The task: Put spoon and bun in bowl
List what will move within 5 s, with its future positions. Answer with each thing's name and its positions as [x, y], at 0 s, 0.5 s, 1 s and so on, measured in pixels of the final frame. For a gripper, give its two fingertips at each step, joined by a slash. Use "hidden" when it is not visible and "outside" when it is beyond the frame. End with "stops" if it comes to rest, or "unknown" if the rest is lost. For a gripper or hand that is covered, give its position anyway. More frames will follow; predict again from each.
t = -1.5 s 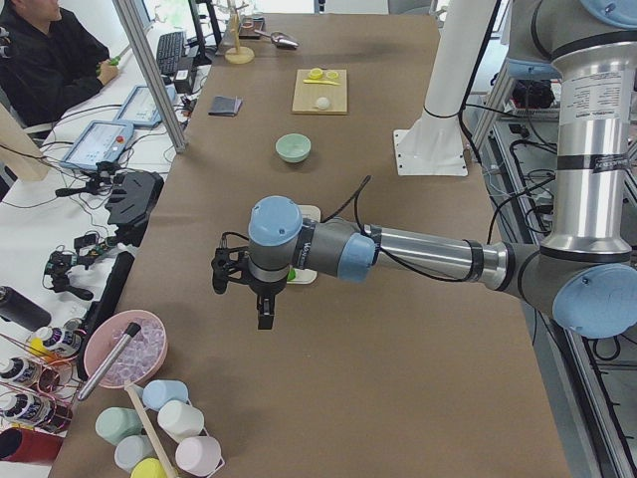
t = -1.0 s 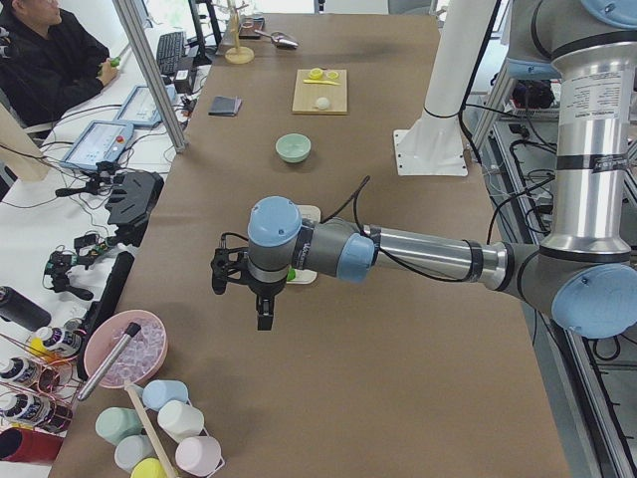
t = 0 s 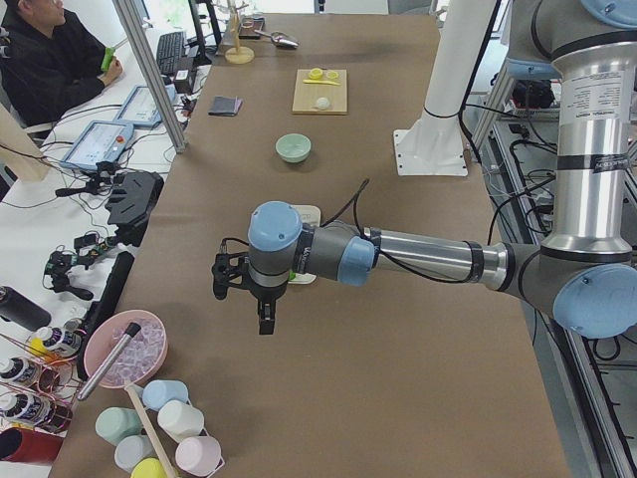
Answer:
robot's left gripper: [264, 328]/[265, 292] [265, 330]/[265, 294] [264, 329]/[264, 293] [263, 328]/[263, 291] [262, 328]/[263, 292] [263, 327]/[264, 291] [263, 326]/[265, 290] [265, 321]/[267, 287] [259, 304]/[264, 272] [244, 273]/[254, 244] [236, 245]/[246, 219]
robot's right gripper: [323, 11]/[325, 4] [323, 11]/[325, 4] [323, 11]/[324, 4] [322, 11]/[324, 3] [322, 11]/[323, 3] [322, 11]/[323, 3] [322, 11]/[323, 3] [322, 11]/[323, 3] [315, 15]/[316, 7] [300, 18]/[298, 10] [297, 23]/[294, 15]

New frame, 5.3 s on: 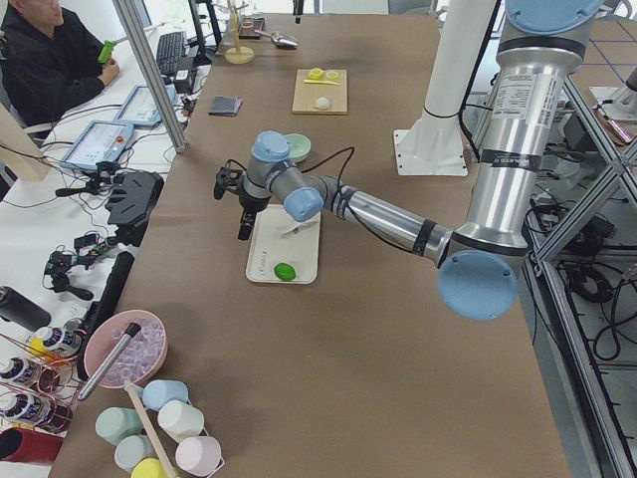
white spoon: [296, 227] [296, 227] [296, 227] [296, 227] [296, 227] [296, 227] [296, 227] [295, 222] [292, 204] [290, 186] [288, 174]
robot's left gripper: [242, 239]/[248, 214] [259, 226]/[259, 203] [274, 222]/[271, 201] [288, 222]/[283, 202] [297, 225]/[293, 206] [299, 227]/[295, 209] [299, 230]/[297, 218] [301, 229]/[299, 221] [300, 217]/[299, 213] [297, 193]/[296, 189] [294, 170]/[293, 166]
robot's right gripper: [298, 24]/[296, 16] [300, 25]/[298, 20] [300, 37]/[299, 32] [303, 47]/[302, 42] [305, 53]/[303, 47] [308, 59]/[307, 54] [308, 61]/[307, 56] [309, 62]/[308, 56] [309, 62]/[308, 57] [312, 71]/[311, 65] [323, 95]/[322, 87]

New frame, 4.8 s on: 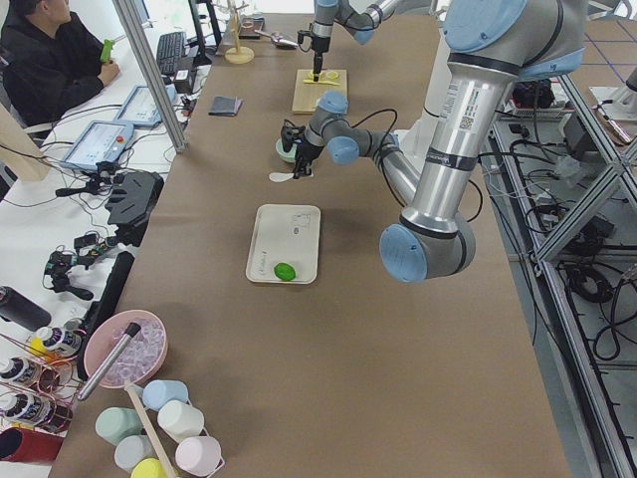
white spoon: [289, 176] [288, 172] [287, 168] [287, 165] [287, 163] [290, 154] [294, 146] [298, 139] [301, 137] [301, 142] [302, 146]
robot's left gripper: [295, 178]/[294, 175] [293, 166]/[293, 163] [293, 167]/[292, 164] [293, 167]/[292, 164] [293, 165]/[293, 161] [297, 156]/[296, 152] [305, 143]/[304, 140] [307, 137]/[307, 134] [304, 139]/[303, 132] [298, 147]/[298, 130] [278, 175]/[283, 160]
robot's right gripper: [316, 83]/[316, 76] [328, 104]/[326, 95] [327, 106]/[326, 98] [323, 104]/[323, 99] [313, 96]/[313, 94] [307, 94]/[308, 93] [306, 96]/[307, 94] [307, 96]/[307, 95] [308, 99]/[309, 98] [305, 109]/[306, 107] [297, 127]/[298, 125]

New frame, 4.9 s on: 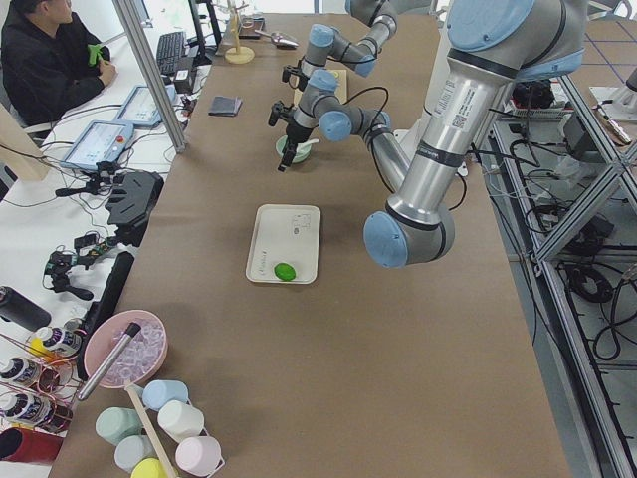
robot's left gripper: [281, 170]/[285, 154] [271, 186]/[276, 171] [268, 186]/[273, 171] [268, 184]/[273, 168] [263, 202]/[268, 186] [241, 242]/[250, 221] [233, 327]/[241, 293] [249, 341]/[254, 305] [249, 340]/[255, 304] [253, 343]/[258, 306] [258, 353]/[263, 316]
robot's right gripper: [299, 124]/[300, 122] [292, 136]/[293, 135] [291, 138]/[293, 132] [292, 122]/[292, 113] [299, 94]/[295, 82] [293, 61]/[290, 47] [302, 35]/[300, 25] [308, 13]/[309, 6] [310, 7]/[312, 0] [313, 8]/outside [315, 9]/[318, 1]

